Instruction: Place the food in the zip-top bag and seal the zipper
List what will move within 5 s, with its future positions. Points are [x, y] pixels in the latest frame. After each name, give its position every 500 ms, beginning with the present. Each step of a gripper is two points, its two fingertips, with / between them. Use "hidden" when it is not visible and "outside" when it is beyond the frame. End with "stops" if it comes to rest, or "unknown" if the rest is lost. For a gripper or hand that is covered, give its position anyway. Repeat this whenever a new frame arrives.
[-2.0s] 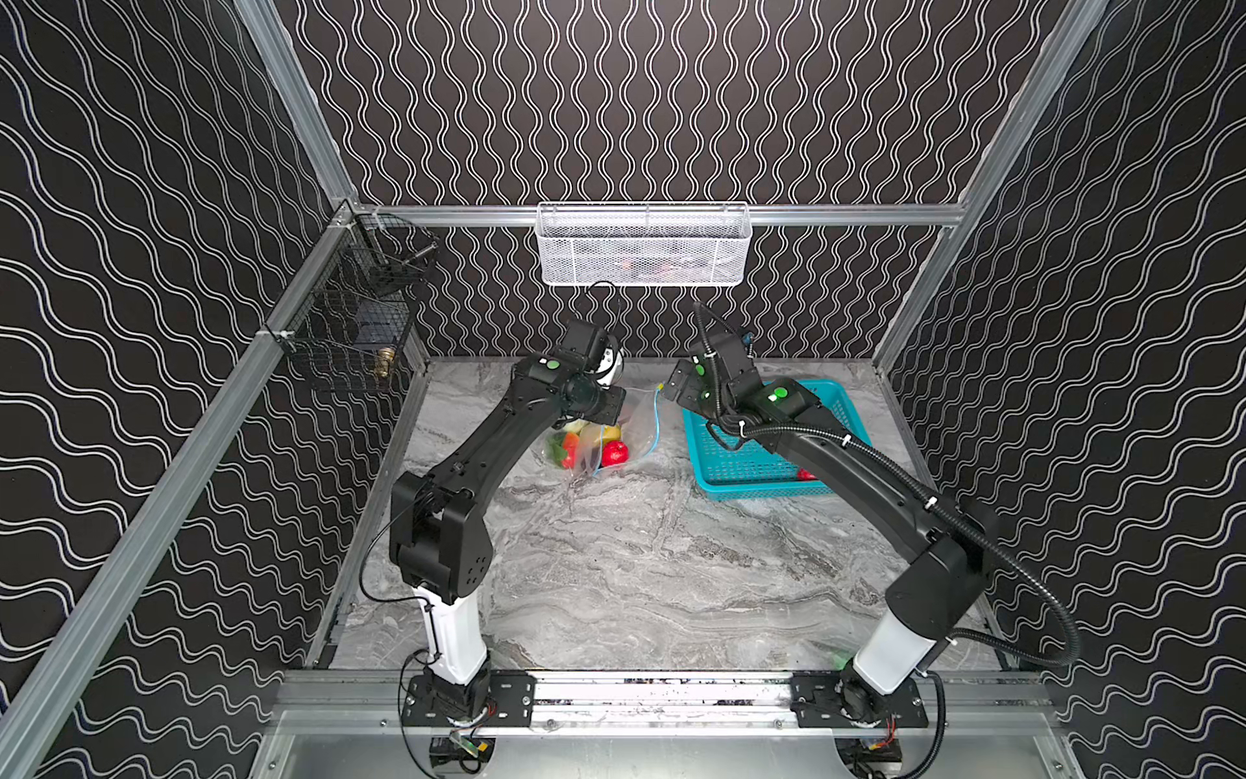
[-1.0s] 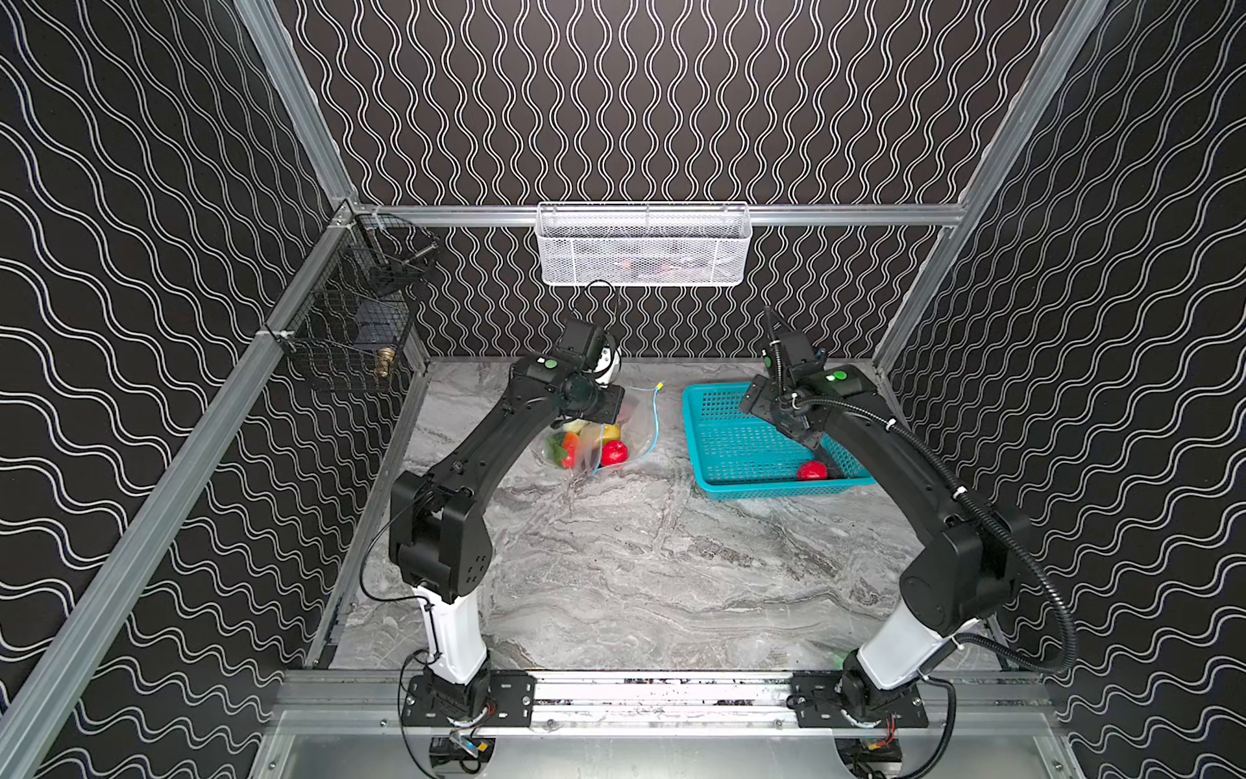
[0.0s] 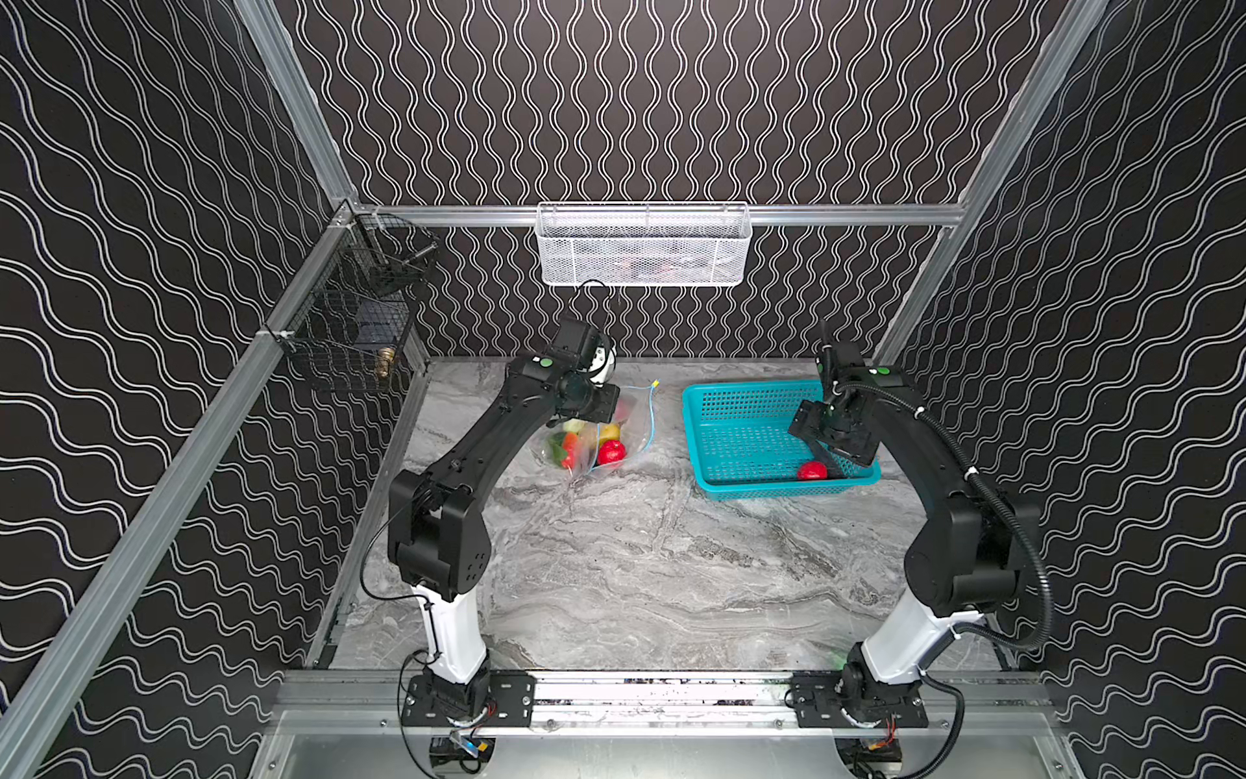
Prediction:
red tomato: [812, 471] [812, 471] [812, 471] [810, 470] [804, 466] [798, 462] [792, 452] [781, 441] [762, 429] [729, 415] [701, 397]
robot's right gripper: [799, 433]/[847, 454] [789, 446]/[836, 462] [790, 457]/[833, 469] [792, 466]/[827, 476] [793, 467]/[815, 474] [786, 452]/[807, 462] [780, 439]/[799, 452] [770, 429]/[786, 445] [757, 416]/[770, 431] [718, 399]/[733, 411] [689, 382]/[704, 394]

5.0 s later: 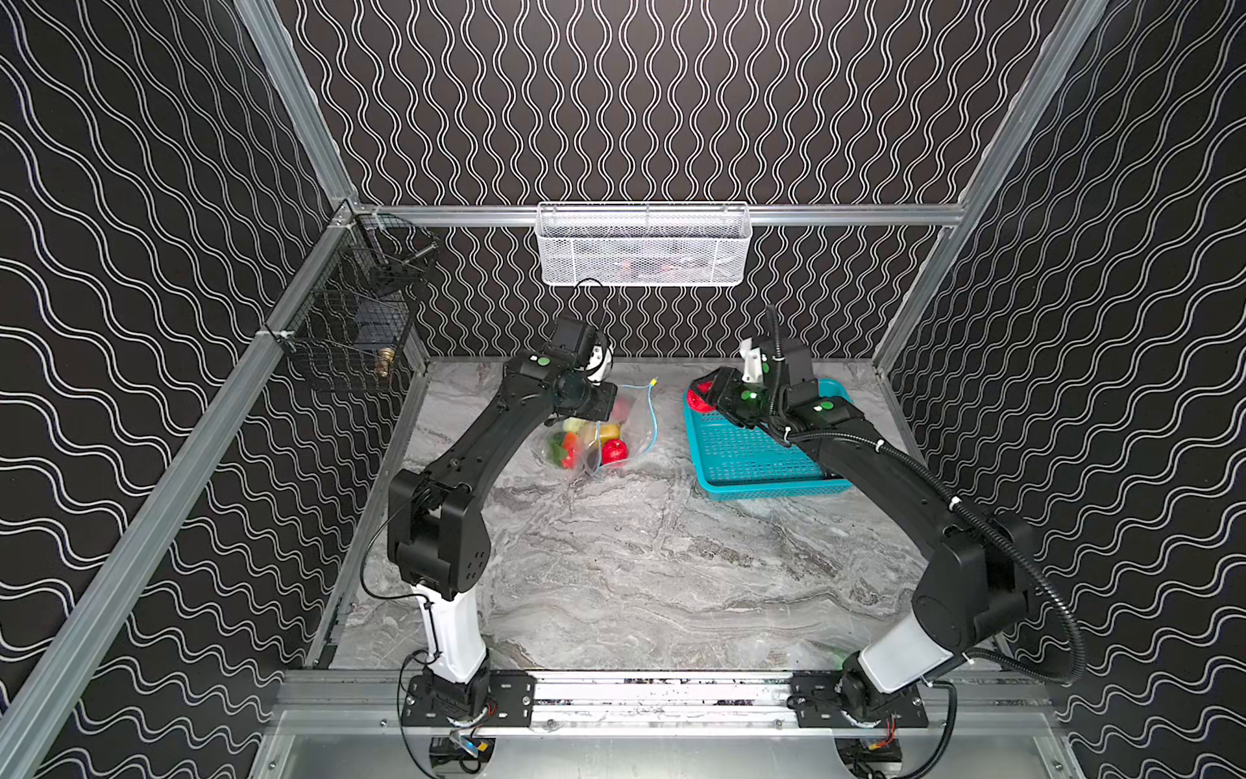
red tomato: [701, 397] [662, 401] [634, 410] [619, 414] [615, 412] [612, 409] [606, 402] [602, 393] [607, 401] stops
robot's left gripper: [603, 407]/[603, 407] [603, 405]/[603, 405] [602, 404]/[602, 404] [602, 402]/[602, 402] [601, 402]/[601, 402] [596, 395]/[597, 395] [587, 376]/[587, 376] [579, 366]/[580, 366] [584, 388]/[585, 388] stops
robot's right gripper: [689, 382]/[704, 394] [649, 386]/[664, 397] [620, 396]/[636, 406] [602, 404]/[620, 416] [600, 397]/[624, 413] [620, 382]/[651, 397] [689, 376]/[729, 395] [741, 384]/[790, 398] [752, 394]/[802, 397] [769, 416]/[816, 418] [783, 439]/[827, 443]

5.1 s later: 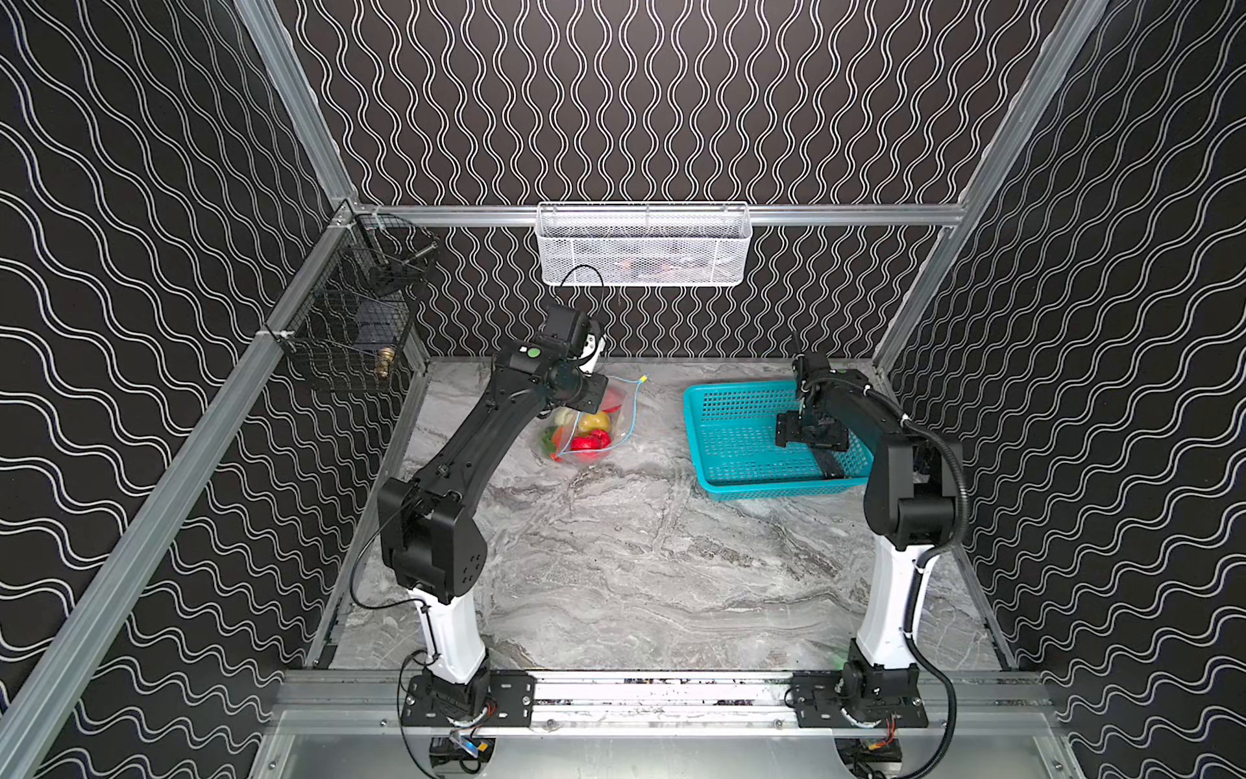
dark purple eggplant: [820, 452] [820, 452] [810, 450] [808, 445] [806, 432] [798, 421] [779, 414] [751, 406] [721, 395] [693, 386] [663, 383]
robot's right gripper: [783, 441]/[826, 445] [792, 438]/[826, 440] [798, 439]/[812, 440] [802, 433]/[811, 435] [804, 407]/[814, 411] [799, 400]/[807, 405] [778, 389]/[785, 393] [754, 385]/[761, 389] [725, 371]/[732, 375] [691, 362]/[698, 365] [667, 354]/[675, 356]

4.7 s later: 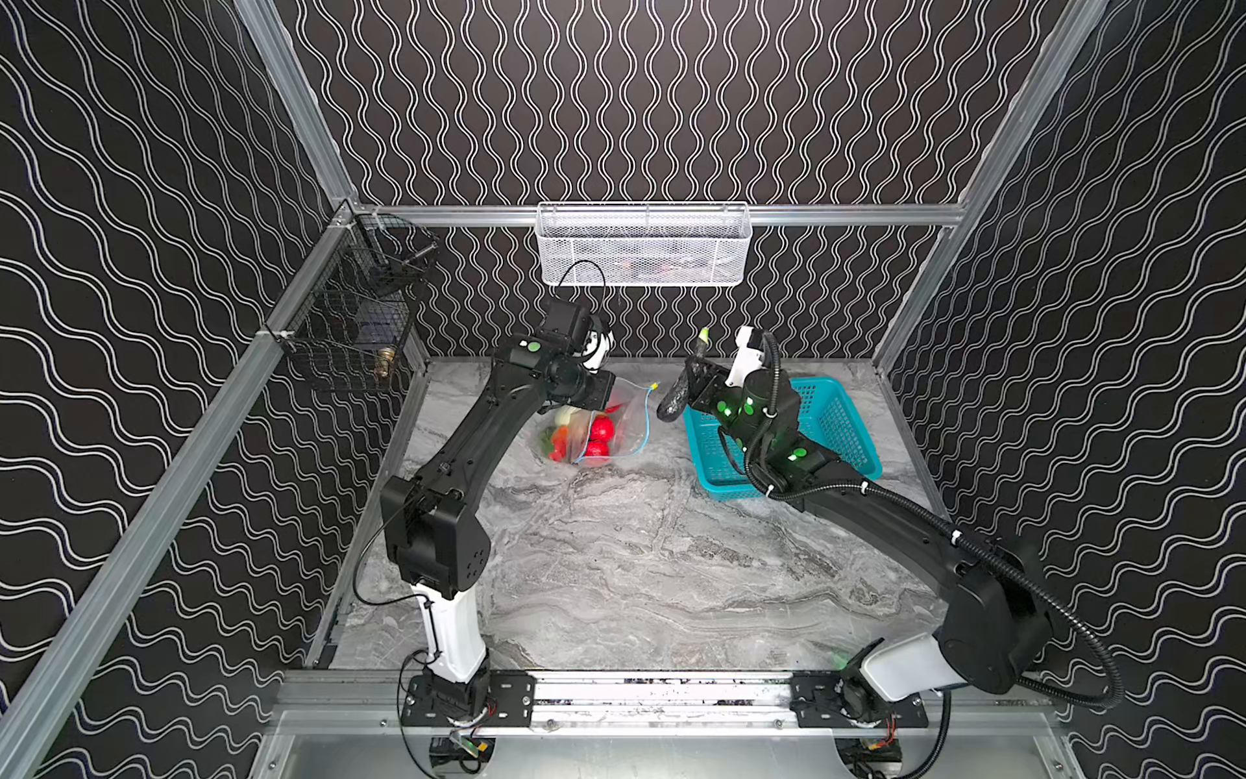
dark purple eggplant: [681, 382] [650, 384] [637, 395] [629, 409] [623, 419] [614, 418] [612, 422] [613, 427] [615, 432] stops
robot's right gripper: [686, 356]/[693, 359] [652, 358]/[660, 359] [635, 371]/[643, 371] [629, 385]/[637, 387] [624, 395]/[632, 397] [609, 396]/[616, 398] [606, 402]/[624, 409] [605, 396]/[626, 406] [612, 392]/[630, 402] [623, 380]/[644, 393] [650, 362]/[670, 379]

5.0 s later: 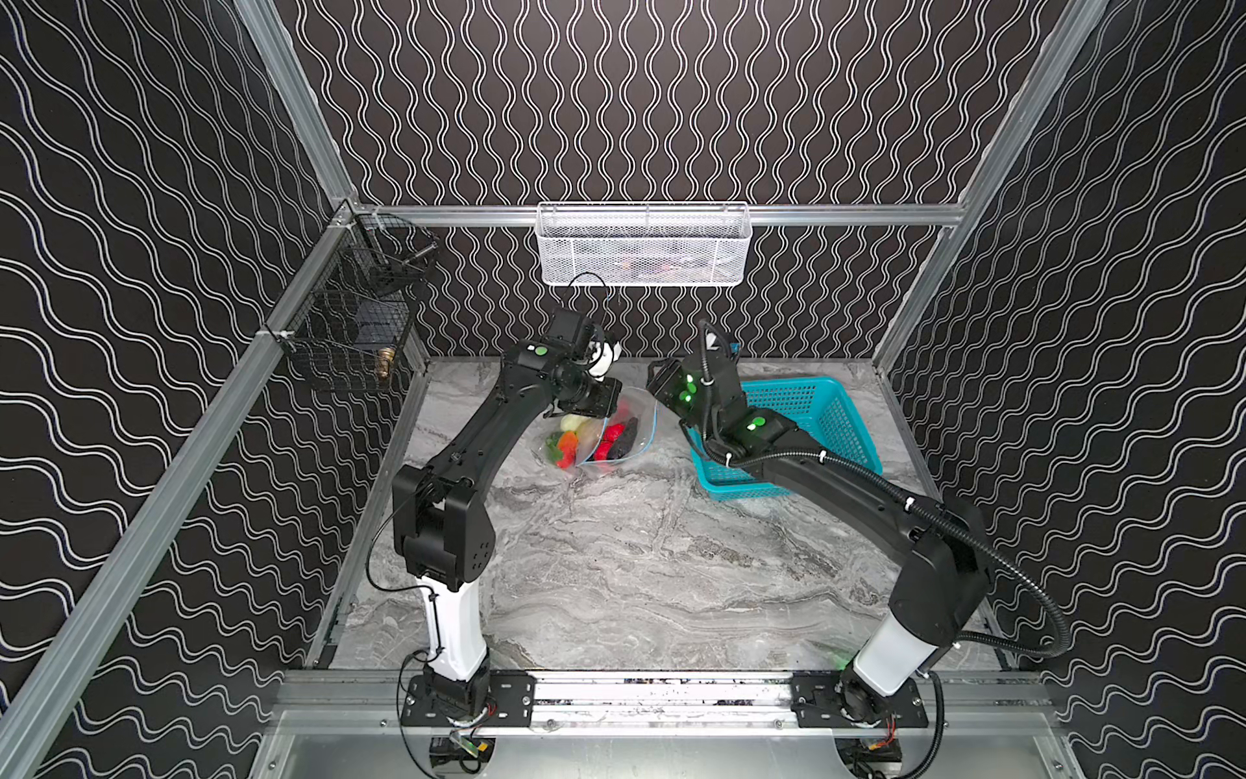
clear zip-top bag: [598, 427] [600, 428] [600, 428] [600, 428] [601, 430] [602, 430] [600, 415] [613, 407] [625, 403] [636, 399] [625, 412]
red tomato: [611, 415] [613, 415] [613, 415] [613, 415] [613, 415] [613, 415] [605, 397] [605, 380] [614, 376] [623, 372] [602, 390]
dark purple eggplant: [623, 436] [625, 436] [625, 438] [627, 438] [628, 440] [629, 440] [617, 419] [631, 407] [633, 402] [636, 397] [626, 422]
robot's left gripper: [614, 408]/[614, 408] [617, 412]/[617, 412] [619, 413]/[619, 413] [619, 413]/[620, 413] [620, 413]/[620, 413] [621, 412]/[622, 412] [585, 380]/[622, 386] [559, 348]/[601, 351] [539, 328]/[580, 334] [539, 323]/[579, 333] [562, 322]/[593, 348]
robot's right gripper: [650, 362]/[670, 379] [661, 370]/[677, 384] [665, 379]/[674, 388] [663, 385]/[670, 392] [663, 385]/[667, 390] [661, 386]/[663, 388] [645, 350]/[647, 352] [648, 332]/[650, 333] [641, 319]/[643, 320] [634, 304]/[636, 305] [625, 320]/[627, 320]

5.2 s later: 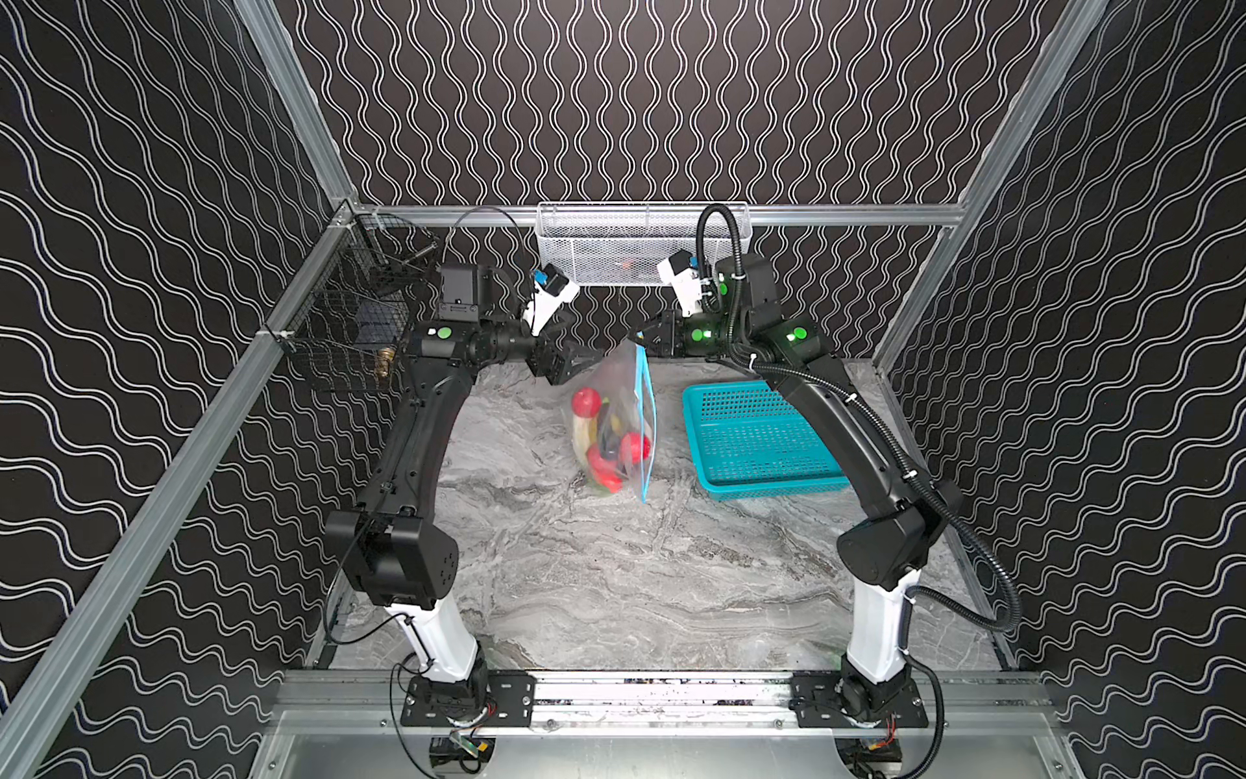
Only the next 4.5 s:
red tomato: [586, 403] [591, 415] [578, 423] [559, 460] [558, 458] [560, 457] [562, 454] [567, 448] stops
robot's left gripper: [574, 322]/[598, 356] [593, 342]/[603, 387] [618, 362]/[621, 396] [620, 378]/[620, 379] [620, 376]/[620, 376] [622, 372]/[622, 373] [621, 368]/[621, 368] [621, 366]/[625, 375] [624, 368]/[624, 368] [619, 357]/[619, 357]
robot's right gripper: [627, 332]/[629, 332] [624, 350]/[626, 350] [606, 357]/[607, 357] [609, 358]/[611, 357] [615, 357]/[621, 354] [620, 356]/[622, 355] stops

